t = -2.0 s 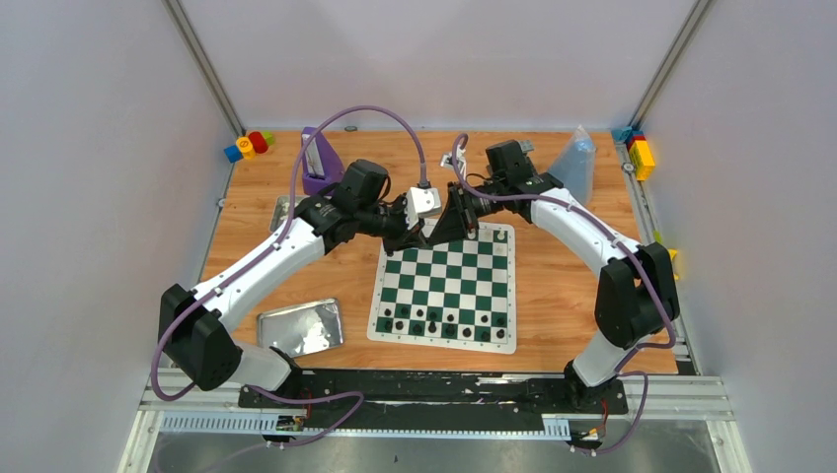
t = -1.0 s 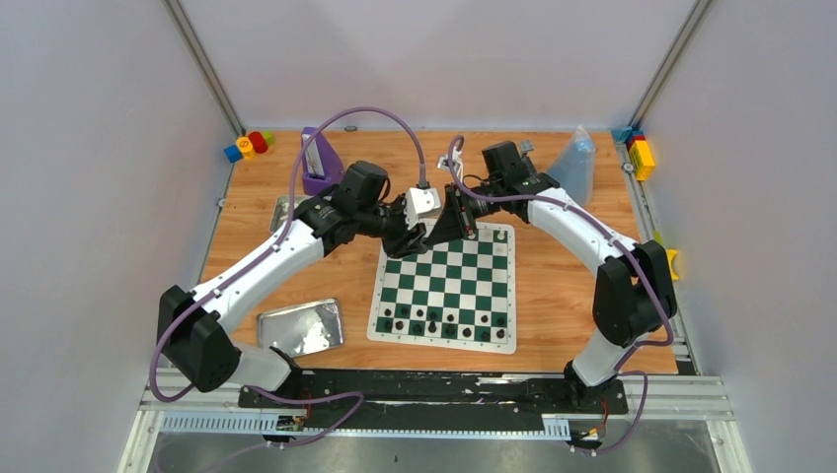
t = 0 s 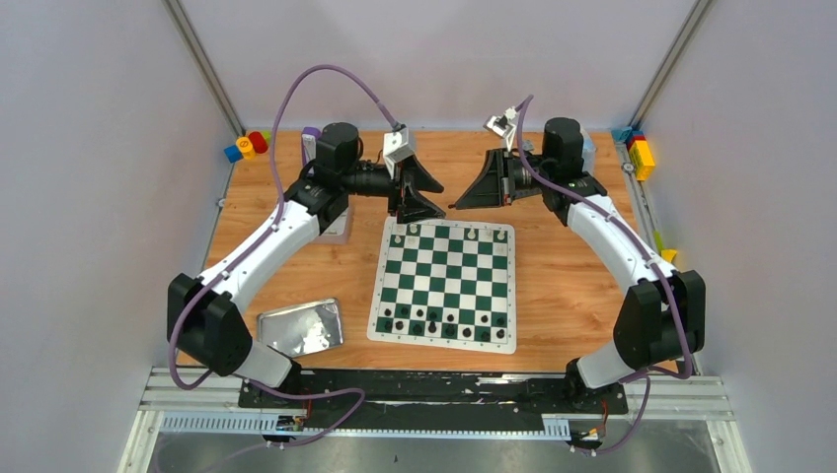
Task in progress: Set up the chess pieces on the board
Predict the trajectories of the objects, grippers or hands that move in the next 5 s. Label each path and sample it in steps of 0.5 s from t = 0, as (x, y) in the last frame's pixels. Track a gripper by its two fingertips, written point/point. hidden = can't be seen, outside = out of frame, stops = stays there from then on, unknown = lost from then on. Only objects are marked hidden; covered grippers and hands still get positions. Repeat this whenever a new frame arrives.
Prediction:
robot's left gripper: (444, 191)/(446, 214) (451, 190)/(451, 212) (453, 193)/(453, 210) (455, 201)/(455, 211) stops

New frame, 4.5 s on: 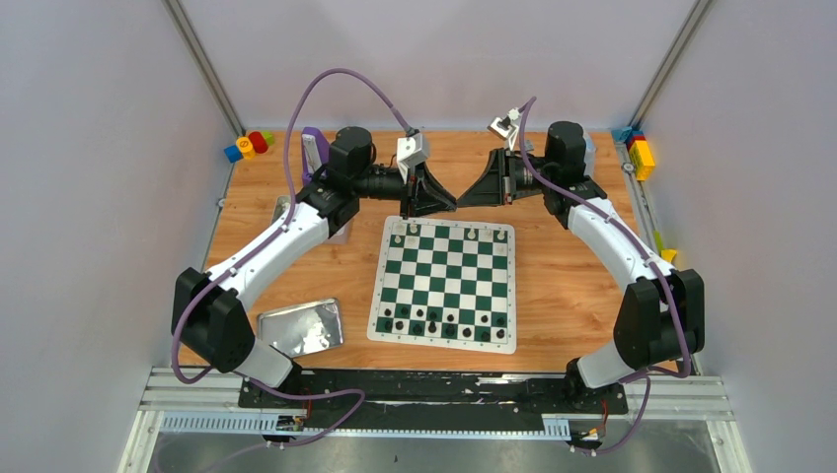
black chess pawn: (456, 205) (455, 211) (454, 217) (454, 239) hidden hidden hidden hidden hidden (466, 314) (467, 315)
robot's left gripper: (457, 203)/(457, 208) (457, 205)/(457, 205) (451, 218)/(451, 218) (456, 252)/(456, 252) (466, 288)/(466, 288) (462, 309)/(462, 309) (463, 311)/(463, 311) (463, 316)/(463, 316) stops
robot's right gripper: (457, 200)/(457, 200) (458, 200)/(457, 200) (463, 197)/(464, 195) (537, 184)/(544, 182) (575, 200)/(584, 199) (575, 203)/(583, 202) stops

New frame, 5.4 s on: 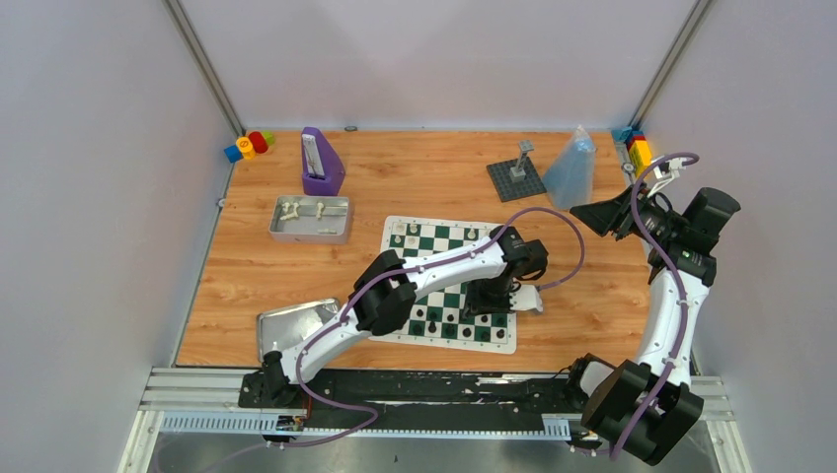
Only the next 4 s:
robot's left gripper: (467, 317)/(467, 319) (470, 321)/(470, 321) (470, 318)/(470, 318) (471, 315)/(471, 322) (473, 305)/(473, 316) (463, 286)/(463, 308) (386, 218)/(402, 248) (297, 189)/(335, 206) (267, 200)/(309, 210)
robot's right gripper: (573, 207)/(581, 205) (572, 208)/(580, 206) (572, 209)/(580, 207) (572, 209)/(580, 207) (572, 209)/(580, 207) (571, 210)/(579, 207) (578, 203)/(594, 201) (574, 211)/(600, 208) (569, 227)/(601, 222)

